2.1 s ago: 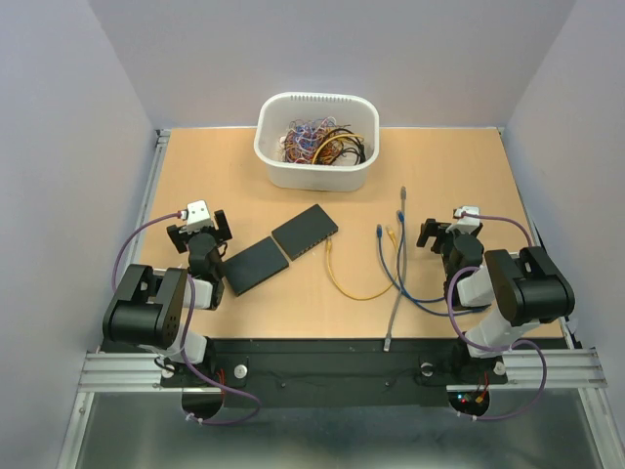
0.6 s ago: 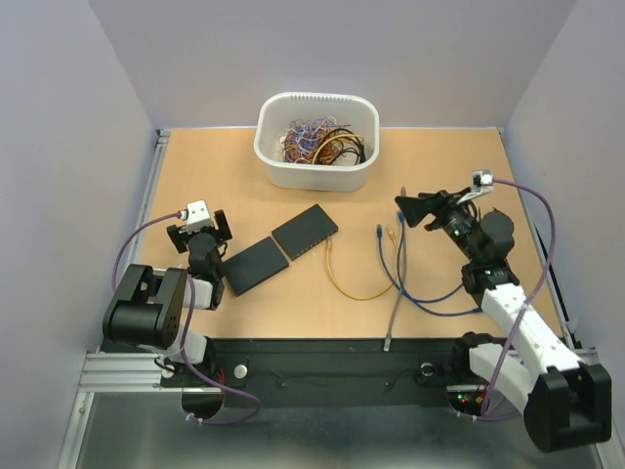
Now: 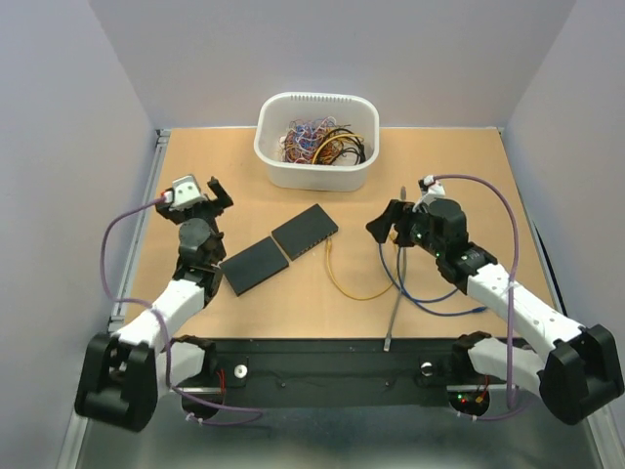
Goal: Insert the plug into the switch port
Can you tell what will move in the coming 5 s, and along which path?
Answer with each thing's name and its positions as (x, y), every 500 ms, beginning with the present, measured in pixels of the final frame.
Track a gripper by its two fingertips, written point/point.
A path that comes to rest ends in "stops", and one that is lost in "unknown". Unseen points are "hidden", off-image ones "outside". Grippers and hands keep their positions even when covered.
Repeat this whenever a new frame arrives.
yellow ethernet cable: (363, 276) (363, 276) (363, 276) (363, 276) (363, 275) (362, 271) (350, 274) (339, 278) (336, 279) (334, 285) (332, 292)
robot's left gripper: (176, 191)/(209, 177) (211, 214)/(233, 199) (210, 216)/(231, 202) (208, 216)/(229, 201) (219, 213)/(239, 202) (249, 215)/(272, 210) (277, 227)/(294, 235) (291, 250)/(299, 263) (284, 246)/(291, 258) (280, 241)/(288, 250) (278, 243)/(284, 254)
robot's right gripper: (366, 226)/(390, 227) (331, 242)/(351, 239) (323, 252)/(337, 250) (324, 261)/(327, 260) (331, 262)/(331, 262) (330, 253)/(330, 253) (318, 266)/(318, 266) (308, 277)/(308, 277) (306, 279)/(306, 279) (305, 285)/(305, 285) (304, 300)/(304, 300)

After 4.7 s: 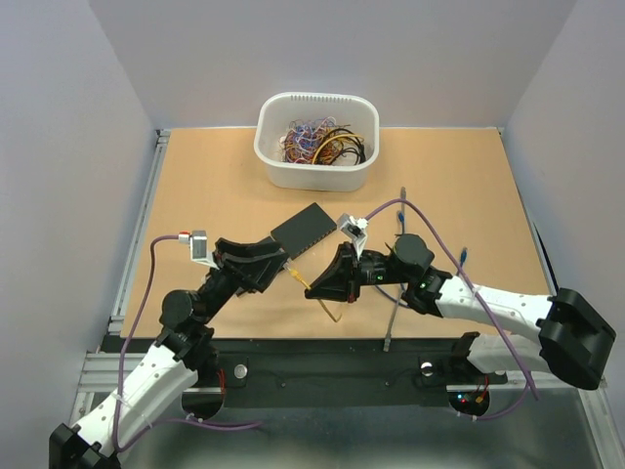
yellow ethernet cable: (333, 290) (331, 293) (330, 291) (328, 290) (325, 288) (323, 290) (322, 291) (322, 291) (322, 292) (328, 301) (330, 307)
robot's left gripper: (279, 241)/(286, 251) (280, 245)/(286, 256) (283, 249)/(288, 256) (286, 254)/(287, 256) (283, 251)/(284, 251) (281, 259)/(281, 258) (278, 257)/(279, 257) (278, 258)/(279, 257) (271, 259)/(278, 256) (230, 254)/(251, 238) (217, 247)/(236, 229)
robot's right gripper: (305, 297)/(305, 297) (303, 300)/(303, 300) (300, 294)/(300, 294) (296, 289)/(296, 289) (293, 279)/(297, 268) (285, 280)/(294, 270) (282, 281)/(291, 272) (279, 276)/(285, 271) (280, 274)/(281, 273) (283, 294)/(285, 294) (279, 301)/(280, 301)

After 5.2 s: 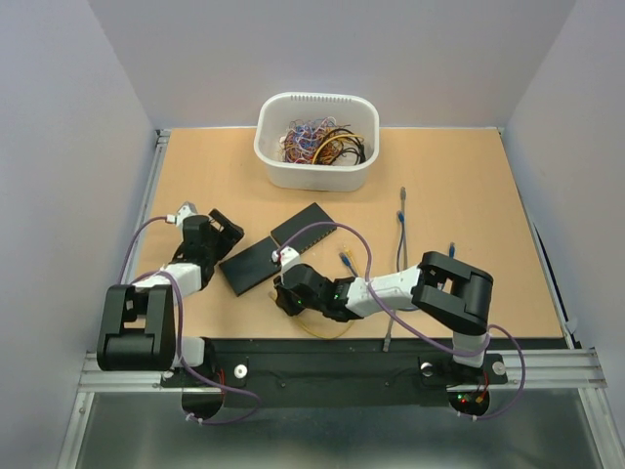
yellow ethernet cable: (328, 307) (333, 311) (335, 312) (335, 313) (335, 313) (336, 313) (336, 314) (337, 315) stops
black network switch: (254, 265) (262, 275) (264, 278) (267, 279) stops
robot's left gripper: (222, 246)/(240, 228) (239, 263)/(254, 247) (243, 266)/(259, 253) (250, 266)/(268, 253) (252, 265)/(271, 253) (255, 264)/(274, 252) (256, 263)/(276, 251) (256, 260)/(276, 249) stops
robot's right gripper: (279, 301)/(280, 300) (287, 303)/(288, 302) (291, 302)/(292, 302) (289, 304)/(290, 303) (291, 303)/(292, 302) (291, 305)/(292, 304) (293, 302)/(294, 301) (288, 304)/(289, 303) stops

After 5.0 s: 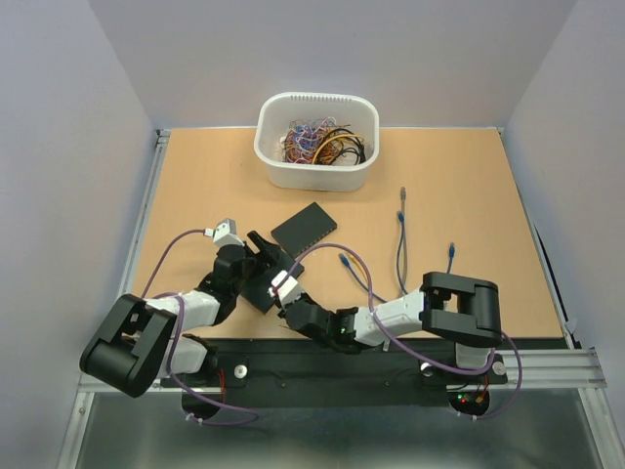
yellow ethernet cable: (341, 318) (342, 318) (343, 319) (343, 319) (343, 319) (345, 318) (347, 317) (347, 312) (346, 305) (342, 300) (337, 296)
robot's left gripper: (258, 256)/(279, 246) (261, 257)/(281, 247) (262, 255)/(282, 246) (263, 253)/(283, 244) (266, 262)/(287, 254) (268, 266)/(288, 258) (267, 266)/(288, 257) (265, 266)/(287, 258) (267, 243)/(284, 243) (284, 255)/(288, 266) (286, 257)/(290, 269)
robot's right gripper: (286, 300)/(287, 299) (285, 300)/(286, 300) (283, 304)/(284, 303) (283, 307)/(285, 306) (277, 313)/(286, 305) (288, 315)/(301, 303) (298, 323)/(309, 312) (296, 318)/(296, 318) (308, 308)/(308, 308) (305, 296)/(305, 296) (295, 295)/(295, 295)

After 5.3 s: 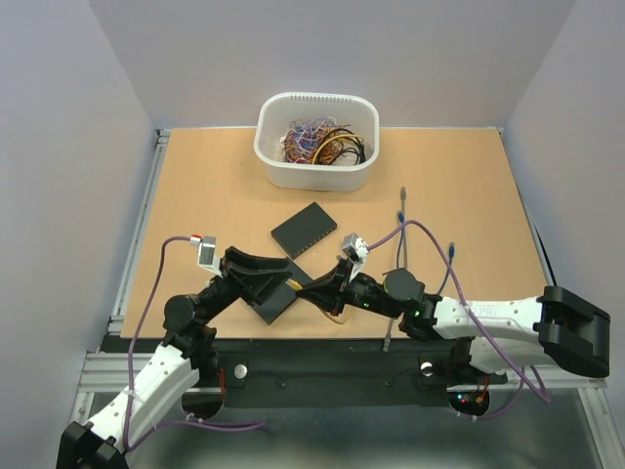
yellow ethernet cable: (335, 293) (333, 290) (331, 287) (328, 286) (327, 287) (327, 288) (334, 293) (348, 306) (347, 312) stops
robot's left gripper: (287, 259)/(290, 269) (290, 262)/(290, 265) (291, 265)/(291, 265) (282, 265)/(282, 265) (280, 266)/(281, 266) (280, 266)/(281, 265) (271, 270)/(289, 263) (251, 264)/(272, 253) (253, 267)/(273, 256) stops
robot's right gripper: (295, 292)/(295, 292) (288, 281)/(288, 281) (288, 280)/(294, 270) (284, 280)/(289, 275) (283, 283)/(288, 279) (282, 281)/(283, 280) (291, 282)/(292, 281) (304, 313)/(305, 312) (298, 313)/(299, 312) (291, 309)/(292, 308) (290, 307)/(291, 306)

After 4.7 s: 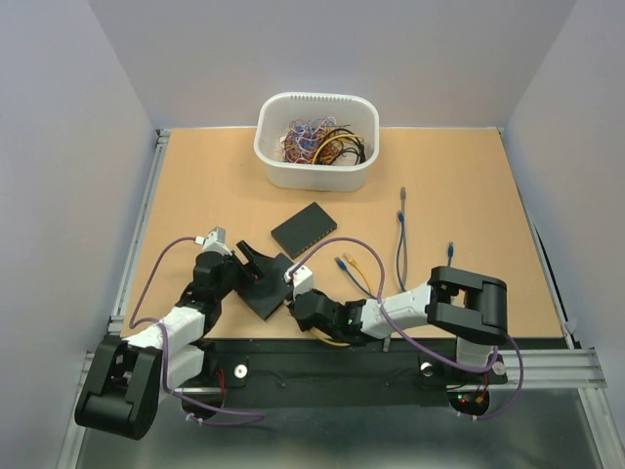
yellow ethernet cable: (347, 313) (349, 313) (355, 314) (357, 313) stops
black network switch: (271, 286) (277, 288) (287, 291) (291, 290) (291, 286) (291, 283) (289, 284) stops
robot's left gripper: (256, 269)/(274, 259) (261, 267)/(279, 258) (275, 276)/(291, 269) (280, 274)/(297, 268) (282, 266)/(299, 262) (278, 265)/(302, 260) (274, 264)/(297, 256) (266, 269)/(289, 259) stops
robot's right gripper: (291, 307)/(292, 307) (293, 307)/(294, 306) (310, 310)/(311, 309) (312, 308)/(313, 307) (311, 301)/(312, 300) (308, 301)/(308, 300) (289, 306)/(299, 294) (301, 279)/(325, 263) (335, 261)/(354, 255) (339, 265)/(349, 261) (341, 264)/(343, 263)

